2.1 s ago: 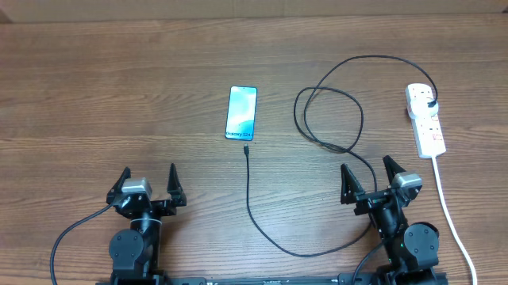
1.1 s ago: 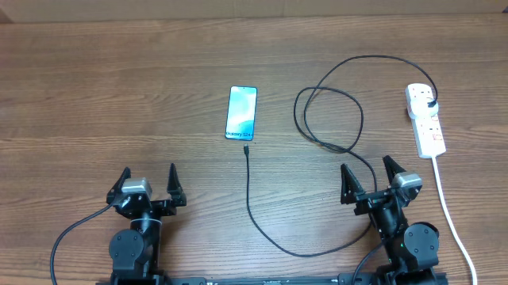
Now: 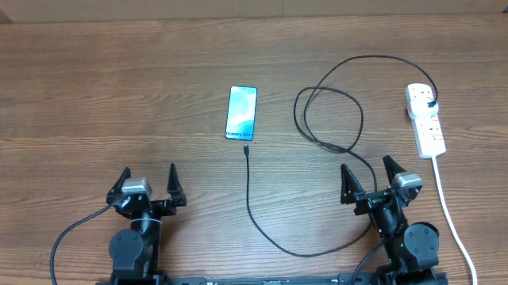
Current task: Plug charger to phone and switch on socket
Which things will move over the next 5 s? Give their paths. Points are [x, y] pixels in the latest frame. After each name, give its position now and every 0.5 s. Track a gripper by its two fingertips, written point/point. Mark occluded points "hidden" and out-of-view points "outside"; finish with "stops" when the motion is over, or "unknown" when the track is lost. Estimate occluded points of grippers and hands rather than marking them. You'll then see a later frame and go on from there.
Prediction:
robot's left gripper: [129, 169]/[171, 165] [133, 168]/[175, 166] [158, 170]/[193, 171] [168, 133]/[206, 137] [214, 96]/[250, 105] [228, 98]/[261, 105] [224, 98]/[257, 105] [221, 107]/[254, 111] [222, 107]/[255, 110] [220, 107]/[250, 109] [223, 108]/[249, 110]

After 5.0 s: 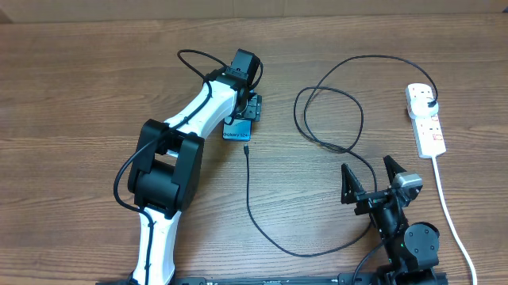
blue-screen smartphone: [239, 114] [238, 115] [237, 116] [236, 97] [241, 111] [250, 123] [252, 122] [249, 119] [246, 116] [244, 113] [246, 111]
robot's left gripper: [223, 108]/[249, 110] [223, 109]/[248, 112] [222, 107]/[247, 109] [221, 93]/[249, 92] [233, 112]/[260, 107] [241, 131]/[267, 119] [239, 124]/[261, 105] [241, 124]/[261, 103] [241, 124]/[261, 103] [226, 121]/[249, 103] [235, 115]/[257, 99]
robot's right gripper: [346, 165]/[385, 158] [346, 165]/[385, 158] [346, 165]/[385, 158] [346, 165]/[385, 158] [346, 165]/[385, 158] [346, 165]/[385, 158] [346, 165]/[385, 158] [346, 165]/[385, 158] [346, 165]/[385, 158] [341, 167]/[372, 160] [331, 176]/[338, 175]

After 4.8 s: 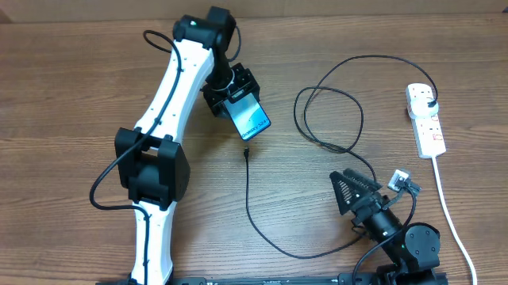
blue-screen smartphone: [244, 111] [249, 111] [253, 108] [255, 108] [264, 110] [271, 116] [271, 122] [271, 127] [270, 129] [277, 122] [289, 112]
robot's left gripper: [233, 114]/[256, 99] [238, 114]/[260, 96] [241, 113]/[262, 94] [244, 114]/[264, 95] [254, 118]/[274, 99] [260, 120]/[281, 100] [265, 119]/[285, 99] [265, 118]/[285, 98] [266, 110]/[284, 95] [246, 106]/[273, 94] [226, 105]/[249, 97]
robot's right gripper: [333, 174]/[346, 171] [323, 182]/[333, 178] [304, 156]/[323, 158] [270, 126]/[293, 128] [261, 115]/[284, 118] [272, 114]/[286, 117] [277, 114]/[284, 116] [278, 116]/[281, 117] [274, 123]/[274, 123] [286, 116]/[286, 116] [302, 107]/[302, 107]

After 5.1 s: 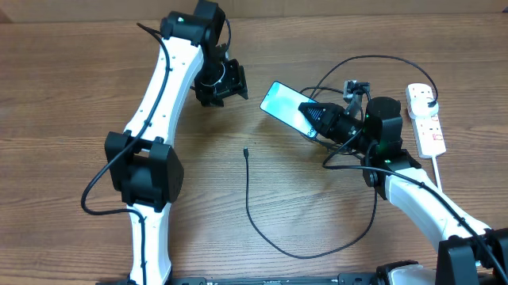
blue-screen smartphone: [291, 110] [293, 108] [297, 94] [297, 75] [292, 74] [286, 78] [285, 76] [284, 74] [282, 71] [241, 67] [218, 76]
robot's left gripper: [224, 103]/[247, 95] [222, 118]/[246, 112] [242, 78]/[269, 71] [242, 68]/[266, 54] [265, 72]/[285, 56] [283, 74]/[298, 54] [285, 69]/[292, 56] [286, 66]/[288, 63] [280, 64]/[280, 63] [245, 62]/[245, 62] [221, 69]/[221, 69]
robot's right gripper: [303, 107]/[303, 107] [304, 106]/[304, 106] [310, 95]/[310, 95] [308, 78]/[308, 79] [300, 77]/[300, 78] [293, 79]/[293, 79] [292, 77]/[292, 77] [293, 75]/[293, 75] [309, 61]/[308, 82] [296, 90]/[306, 102] [271, 128]/[292, 131]

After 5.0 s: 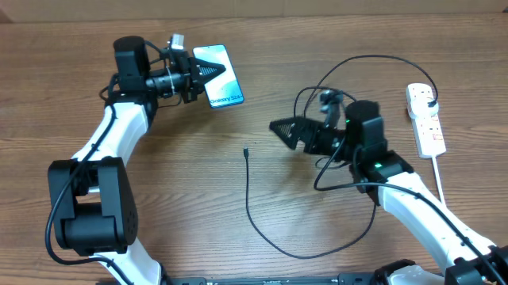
blue-screen smartphone: [218, 76] [210, 77] [208, 78] [209, 82] [209, 82] [209, 83] [209, 85] [209, 83] [199, 81] [194, 80] [194, 80]
robot's left gripper: [221, 69]/[221, 69] [212, 70]/[213, 69] [213, 70]/[213, 70] [213, 74]/[213, 74] [213, 74]/[213, 74] [213, 74]/[213, 74] [214, 80]/[214, 80] [213, 76]/[213, 76] [206, 74]/[206, 73] [197, 72]/[197, 72] [197, 72]/[197, 72]
robot's right gripper: [271, 128]/[292, 131] [239, 158]/[270, 146] [238, 161]/[263, 151] [235, 164]/[254, 157] [241, 164]/[254, 158] [246, 158]/[246, 158] [249, 137]/[249, 137] [253, 128]/[253, 128] [247, 141]/[271, 137] [252, 146]/[270, 142] [247, 148]/[258, 145]

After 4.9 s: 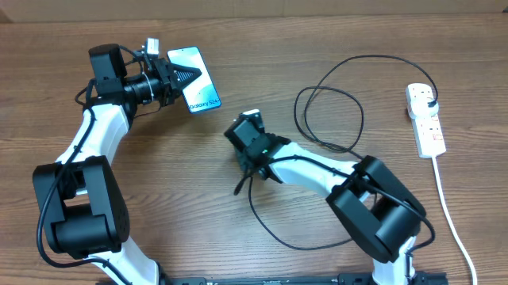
blue-screen smartphone: [194, 80] [194, 80] [194, 80] [197, 81] [213, 78] [231, 81] [239, 80] [240, 81] [242, 81] stops
robot's left gripper: [197, 72]/[197, 72] [197, 72]/[197, 72] [197, 72]/[197, 72] [198, 72]/[198, 72] [220, 72]/[220, 71] [236, 75]/[236, 74] [244, 72]/[244, 72] [245, 76]/[246, 75] [249, 77]/[249, 76] stops
robot's right gripper: [248, 149]/[260, 146] [253, 147]/[254, 146] [254, 149]/[254, 149] [250, 138]/[250, 138] [252, 145]/[252, 145] [254, 137]/[254, 137] [253, 134]/[253, 134] [252, 130]/[252, 130] stops

